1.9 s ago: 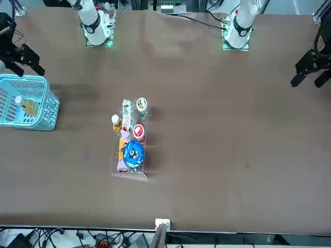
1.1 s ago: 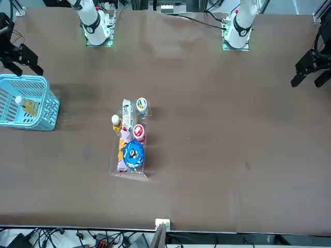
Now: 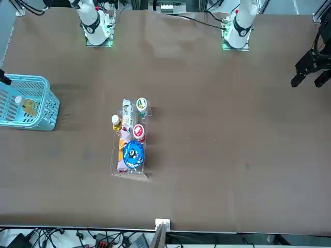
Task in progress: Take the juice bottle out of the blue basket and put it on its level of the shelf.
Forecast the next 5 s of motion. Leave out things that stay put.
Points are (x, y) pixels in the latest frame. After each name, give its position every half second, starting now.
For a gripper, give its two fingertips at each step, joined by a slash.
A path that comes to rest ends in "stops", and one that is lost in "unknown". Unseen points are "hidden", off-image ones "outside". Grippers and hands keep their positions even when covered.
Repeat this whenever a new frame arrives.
left gripper: (0, 84)/(10, 83) (0, 89)/(10, 88) (0, 94)/(14, 92) (2, 98)/(18, 98) (3, 102)/(20, 102) (5, 104)/(22, 104) (8, 105)/(24, 106) (10, 106)/(26, 107) (13, 107)/(28, 107) (16, 107)/(29, 108) (17, 108)/(30, 108)

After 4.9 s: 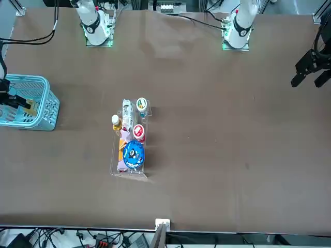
left gripper: (17, 107)/(30, 108) (18, 108)/(30, 108) (18, 108)/(31, 108) (19, 108)/(31, 108) (19, 107)/(31, 108) (19, 107)/(32, 107) (20, 106)/(32, 106) (24, 107)/(32, 105) (24, 107)/(32, 105) (24, 107)/(31, 105) (20, 105)/(27, 103)

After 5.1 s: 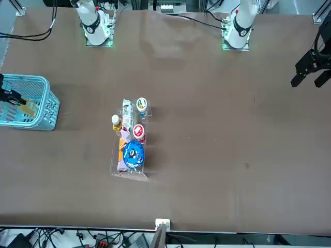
yellow juice bottle with white cap: (26, 106) (16, 99) (14, 102) (40, 112) (65, 124) (88, 137) (99, 144) (106, 148) (109, 149) (112, 149) (113, 150)
left gripper: (19, 105)/(26, 103) (6, 97)/(13, 94) (4, 100)/(11, 95) (32, 110)/(40, 105) (59, 123)/(66, 117) (83, 137)/(89, 131) (95, 144)/(101, 138) (103, 148)/(108, 142) (106, 149)/(111, 143) (109, 149)/(114, 143) (110, 150)/(115, 145)

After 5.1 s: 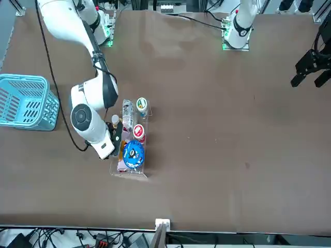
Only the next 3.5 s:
left gripper: (111, 151)/(115, 145) (110, 154)/(118, 143) (103, 155)/(112, 142) (87, 150)/(97, 137) (63, 136)/(78, 123) (47, 123)/(67, 112) (33, 105)/(55, 99) (28, 91)/(50, 88)

